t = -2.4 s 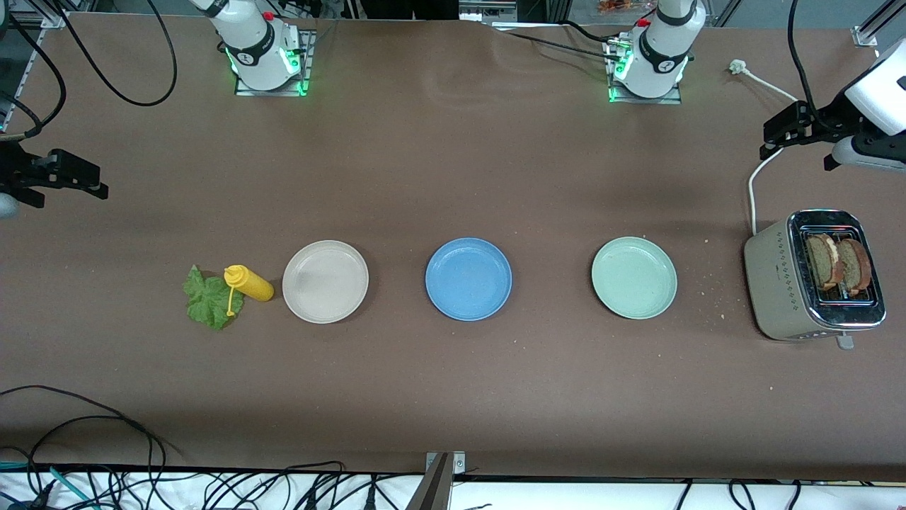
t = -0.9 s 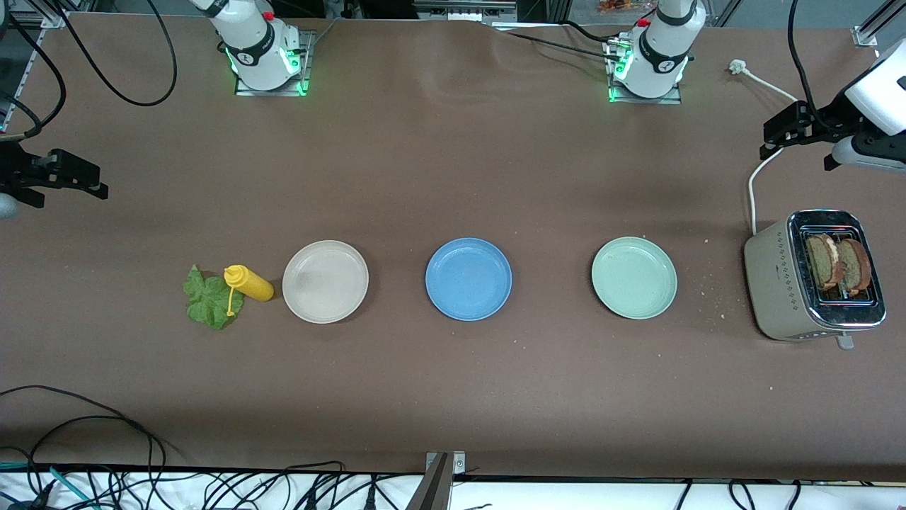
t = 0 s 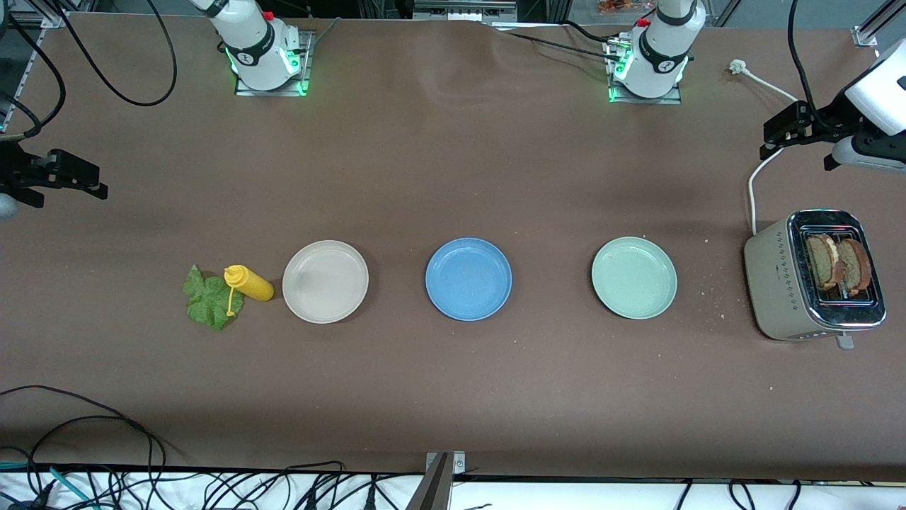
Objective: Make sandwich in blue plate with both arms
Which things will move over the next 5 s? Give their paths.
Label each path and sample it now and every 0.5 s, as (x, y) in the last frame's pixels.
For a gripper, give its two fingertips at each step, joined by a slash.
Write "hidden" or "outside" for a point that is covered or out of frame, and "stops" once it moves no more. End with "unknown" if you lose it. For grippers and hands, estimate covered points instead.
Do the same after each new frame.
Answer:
bread slice: (821, 262) (821, 262) (821, 262) (821, 262) (821, 262) (821, 262) (821, 262) (825, 260) (820, 249) (738, 227) (652, 205)
robot's left gripper: (764, 154)/(823, 164) (764, 154)/(823, 164) (764, 154)/(824, 164) (770, 164)/(829, 171) (817, 223)/(870, 226) (817, 263)/(868, 265) (813, 263)/(846, 263) (821, 264)/(828, 264) (865, 236)/(871, 236) (809, 204)/(815, 205) (669, 201)/(673, 204)

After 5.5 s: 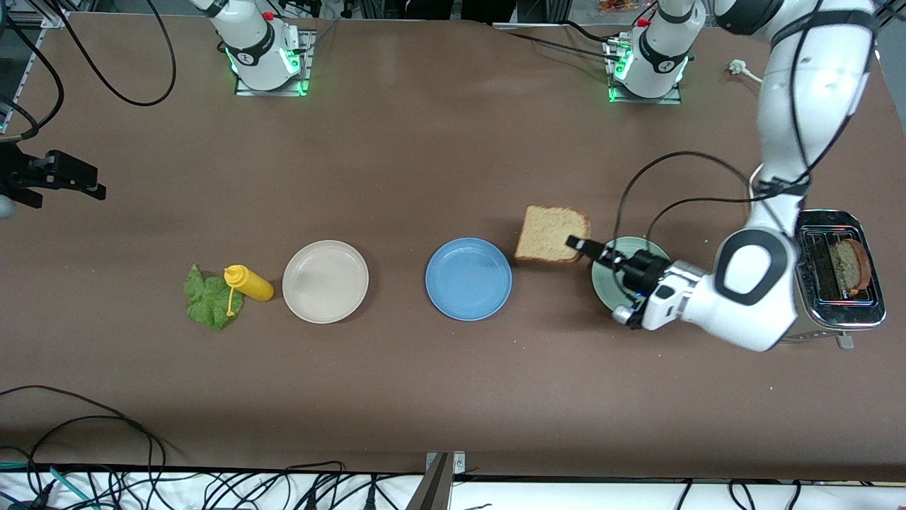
bread slice: (552, 235) (498, 259) (475, 270) (474, 276) stops
robot's left gripper: (569, 238)/(571, 239) (506, 262)/(507, 263) (487, 274)/(488, 276) (481, 271)/(490, 280) (486, 264)/(502, 278) (495, 259)/(520, 279) (523, 260)/(557, 279) (613, 243)/(661, 259) (723, 192)/(784, 200) (756, 189)/(814, 193) (769, 174)/(827, 182)
robot's right gripper: (42, 202)/(101, 194) (42, 201)/(100, 194) (42, 202)/(100, 195) (38, 205)/(95, 199) (39, 208)/(95, 203) (78, 234)/(129, 229) (116, 272)/(160, 267) (158, 307)/(197, 300) (178, 318)/(215, 310) (196, 319)/(212, 315) (194, 320)/(198, 318)

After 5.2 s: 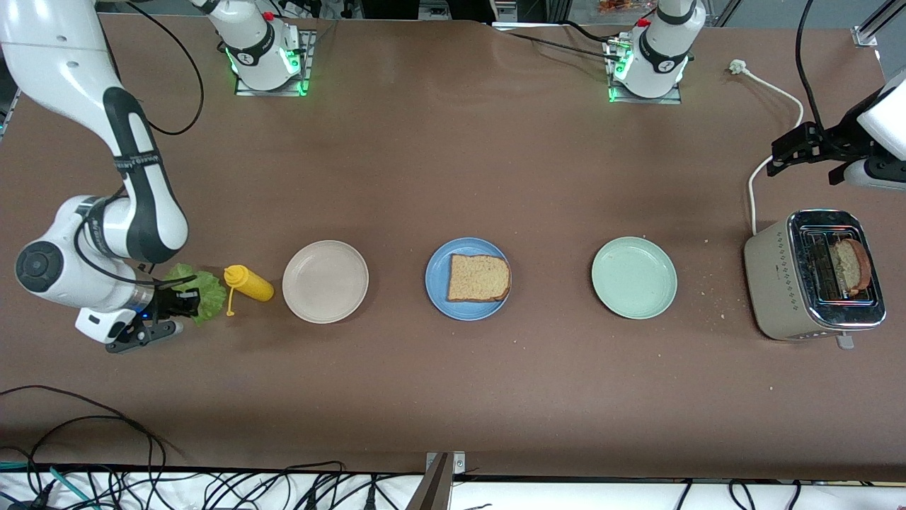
green lettuce leaf: (195, 292) (174, 261) (177, 241) (245, 237) (331, 239) (397, 236) (445, 239) (476, 250) (481, 258) stops
robot's right gripper: (189, 313)/(192, 312) (165, 282)/(168, 281) (167, 263)/(170, 262) (240, 260)/(244, 260) (318, 263)/(321, 263) (384, 259)/(387, 260) (432, 261)/(435, 262) (460, 267)/(462, 269) (466, 275)/(469, 276) (462, 274)/(471, 279) (445, 271)/(477, 288)

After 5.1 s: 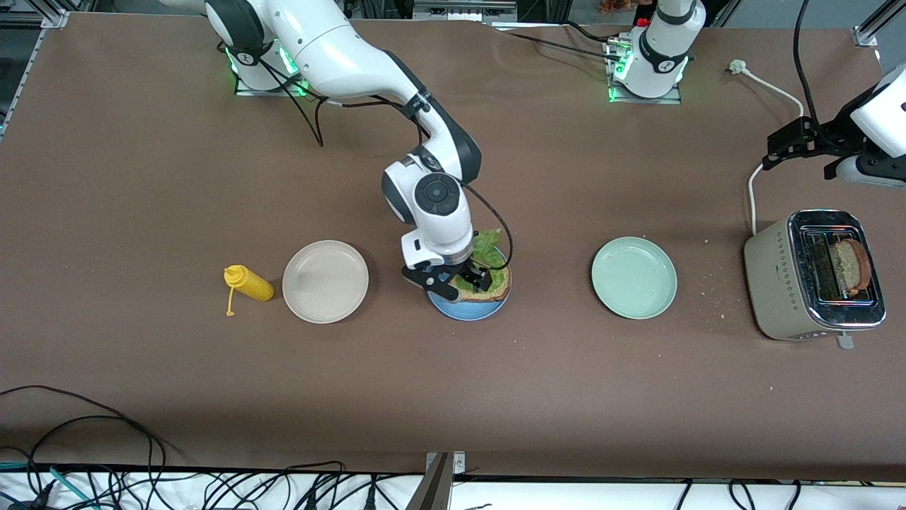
robot's right gripper: (442, 272)/(475, 289) (396, 280)/(434, 294) (319, 277)/(363, 279) (213, 279)/(255, 258) (171, 284)/(205, 252) (164, 289)/(188, 254) (185, 297)/(197, 260) (211, 305)/(216, 267) (235, 311)/(238, 274) (241, 312)/(243, 275) (248, 313)/(250, 276)

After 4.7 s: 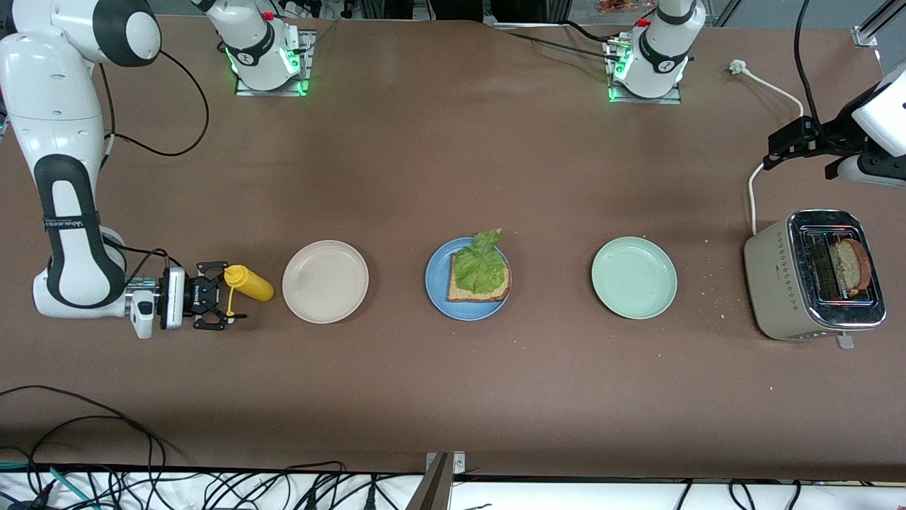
yellow mustard bottle: (249, 283) (252, 286) (254, 295) (256, 307) (249, 315) (275, 309) (326, 297) (365, 278) (393, 256) (407, 249) (405, 252)
robot's right gripper: (245, 313)/(247, 276) (252, 314)/(253, 278) (267, 315)/(269, 287) (271, 312)/(272, 297) (254, 317)/(255, 304) (260, 308)/(263, 296) (296, 294)/(300, 283) (335, 276)/(339, 266) (363, 255)/(367, 245) (377, 246)/(380, 238) (375, 248)/(377, 240)

